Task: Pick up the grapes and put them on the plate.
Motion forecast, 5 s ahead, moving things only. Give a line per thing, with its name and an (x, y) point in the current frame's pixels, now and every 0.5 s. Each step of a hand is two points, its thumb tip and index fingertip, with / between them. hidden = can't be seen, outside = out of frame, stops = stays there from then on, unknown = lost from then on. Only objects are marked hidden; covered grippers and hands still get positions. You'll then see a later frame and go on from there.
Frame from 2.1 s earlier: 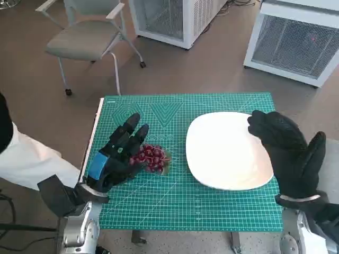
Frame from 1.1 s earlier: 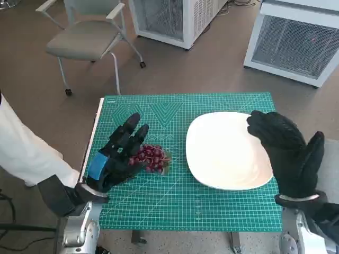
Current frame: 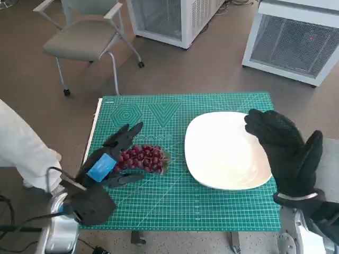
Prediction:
bunch of red grapes: (144, 159) (144, 159) (144, 159) (144, 159) (144, 159) (144, 158) (145, 157) (145, 157) (144, 158) (144, 155) (149, 135)
left black-gloved robot hand: (143, 176)/(142, 123) (145, 184)/(148, 129) (148, 185)/(154, 130) (148, 174)/(155, 130) (147, 169)/(153, 133) (147, 167)/(154, 135) (149, 164)/(156, 138) (148, 160)/(155, 142) (148, 161)/(156, 144) (147, 158)/(156, 140) (153, 141)/(160, 117)

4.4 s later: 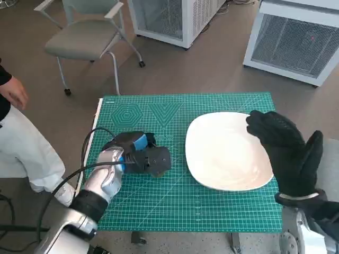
bunch of red grapes: (143, 159) (148, 139) (151, 129) (161, 127) (199, 129) (229, 132) (238, 134) (236, 146) (233, 163) stops
left black-gloved robot hand: (146, 161)/(155, 145) (152, 144)/(160, 122) (153, 139)/(163, 110) (161, 139)/(172, 109) (199, 140)/(211, 110) (228, 142)/(243, 112) (237, 144)/(253, 115) (237, 147)/(254, 116) (235, 152)/(256, 112) (233, 153)/(256, 106) (218, 149)/(237, 103)
right black-gloved robot hand: (318, 132)/(253, 112) (318, 131)/(253, 112) (317, 132)/(252, 112) (318, 132)/(253, 111) (324, 132)/(257, 111) (332, 134)/(263, 111) (338, 136)/(269, 111) (338, 137)/(269, 111) (337, 138)/(268, 112) (335, 138)/(267, 112) (333, 137)/(265, 113)

